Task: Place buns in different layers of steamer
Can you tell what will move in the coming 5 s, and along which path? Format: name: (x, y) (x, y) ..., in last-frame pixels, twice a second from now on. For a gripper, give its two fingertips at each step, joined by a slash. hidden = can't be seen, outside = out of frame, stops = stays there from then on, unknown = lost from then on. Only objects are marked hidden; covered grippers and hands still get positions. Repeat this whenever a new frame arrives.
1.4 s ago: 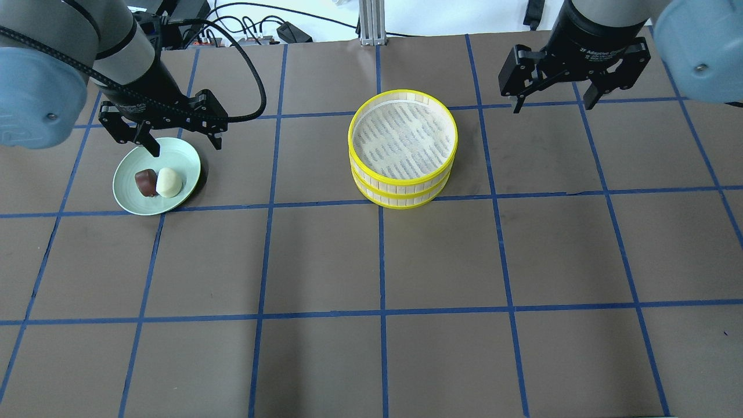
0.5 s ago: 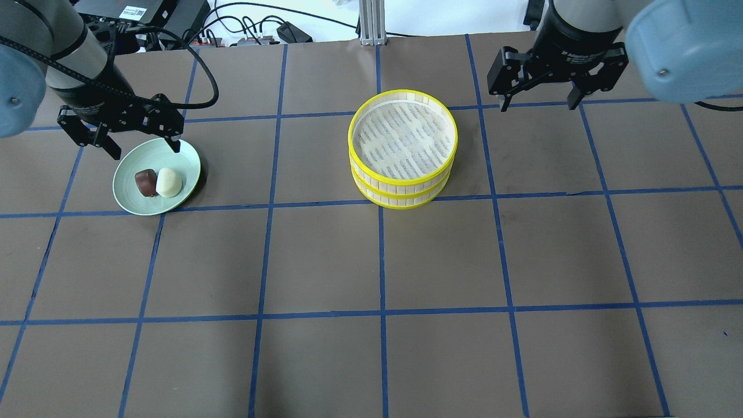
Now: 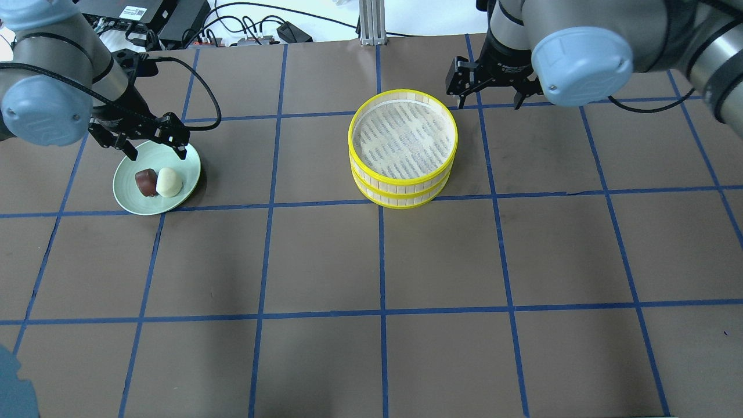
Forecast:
yellow-rimmed steamer layer: (403, 143) (403, 143) (403, 143) (403, 143) (403, 143) (404, 141) (408, 135) (412, 129) (456, 117) (519, 107) (563, 105)
white bun: (168, 182) (168, 182) (168, 182) (168, 182) (168, 182) (168, 182) (168, 183) (167, 183) (160, 178) (160, 152) (236, 113)
robot's left gripper: (138, 158)/(183, 157) (151, 165)/(190, 170) (144, 172)/(180, 178) (148, 170)/(178, 175) (151, 170)/(180, 175) (159, 169)/(187, 174) (160, 171)/(187, 175) (165, 174)/(182, 177) (165, 169)/(168, 169) (162, 143)/(166, 143) (233, 103)/(236, 103)
robot's right gripper: (462, 105)/(513, 105) (435, 117)/(480, 120) (428, 128)/(470, 132) (427, 134)/(467, 137) (433, 139)/(461, 141) (436, 141)/(458, 142) (448, 140)/(453, 140) (458, 134)/(462, 135) (509, 117)/(513, 118) (575, 102)/(580, 102) (620, 98)/(624, 98)

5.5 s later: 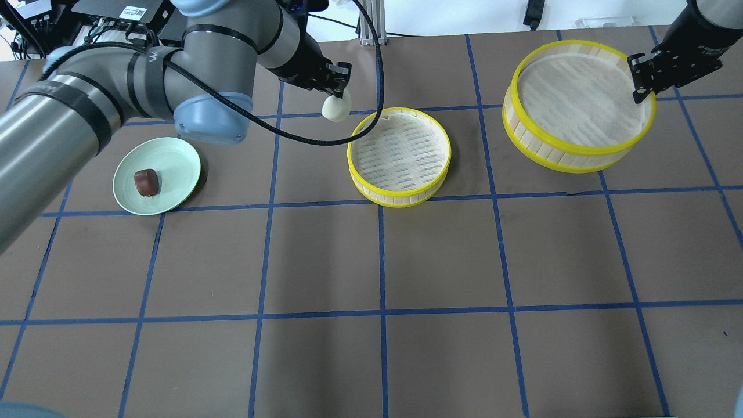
yellow-rimmed steamer layer: (579, 107) (579, 108) (579, 109) (579, 109) (558, 101) (515, 94) (438, 103) (412, 117) (403, 129) stops
white bun: (337, 107) (357, 124) (378, 141) (391, 131) (414, 134) (426, 135) hidden hidden hidden hidden hidden
robot's left gripper: (339, 94)/(342, 94) (377, 117)/(380, 117) (386, 135)/(389, 135) (376, 132)/(398, 132) (292, 106)/(335, 105) (178, 119)/(222, 111) (117, 170)/(161, 161) (119, 187)/(161, 177) (126, 188)/(166, 179) (132, 190)/(169, 182) (141, 191)/(167, 185)
robot's right gripper: (637, 99)/(642, 99) (638, 100)/(643, 100) (637, 101)/(642, 100) (637, 101)/(641, 100) (632, 98)/(637, 98) (573, 97)/(578, 97) (495, 111)/(499, 112) (460, 128)/(464, 129) (452, 140)/(456, 141) stops

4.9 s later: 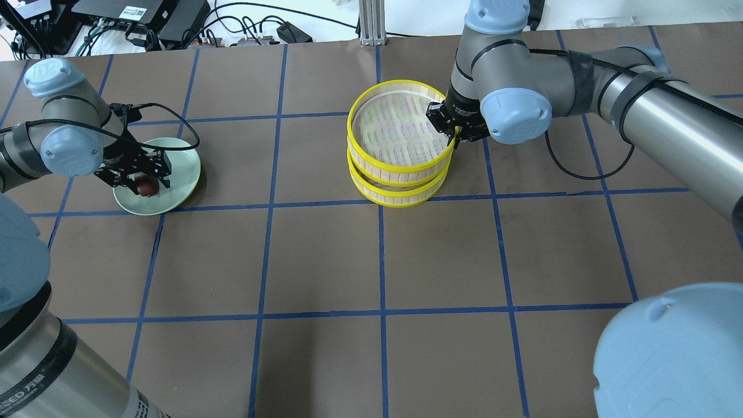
brown bun: (146, 183) (144, 176) (136, 161) (149, 152) (163, 143) (170, 138) (171, 139) (181, 135) (232, 116) (299, 108) (346, 122)
robot's left gripper: (137, 192)/(170, 184) (144, 183)/(154, 181) (137, 169)/(145, 167) (162, 147)/(168, 146) (169, 140)/(175, 140) (171, 142)/(177, 141) (172, 143)/(177, 143) (174, 142)/(179, 141) (224, 117)/(230, 116) (314, 109)/(320, 108) (379, 128)/(384, 127)
robot's right gripper: (452, 143)/(455, 144) (452, 144)/(455, 145) (451, 145)/(455, 146) (451, 146)/(455, 147) (451, 146)/(455, 147) (442, 143)/(459, 148) (437, 133)/(468, 141) (484, 115)/(520, 121) (551, 91)/(595, 94) (559, 84)/(604, 86) (558, 84)/(604, 86)

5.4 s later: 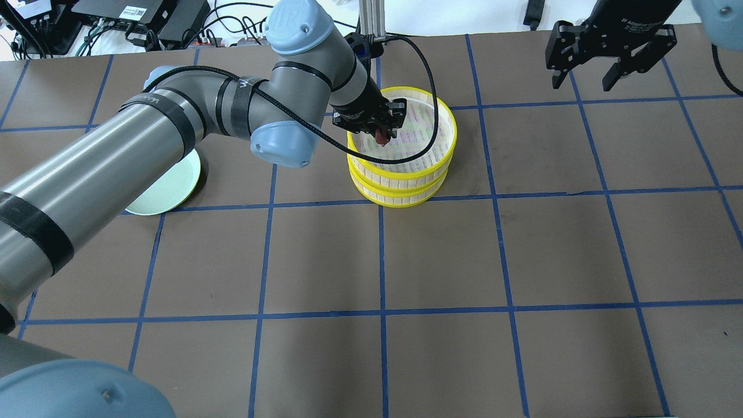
brown bun: (381, 132) (375, 134) (428, 116) stops
robot's left gripper: (381, 136)/(394, 134) (366, 133)/(406, 127) (361, 125)/(404, 119) (280, 116)/(325, 115) (184, 122)/(235, 116) (146, 138)/(203, 129) (145, 146)/(202, 138) (145, 149)/(203, 142) (147, 153)/(204, 146) (149, 160)/(206, 152) (148, 161)/(205, 153)
robot's right gripper: (557, 84)/(603, 87) (558, 84)/(604, 87) (561, 82)/(607, 84) (563, 79)/(611, 81) (562, 79)/(610, 81) (560, 79)/(608, 82) (560, 78)/(608, 81) (564, 74)/(615, 77) stops

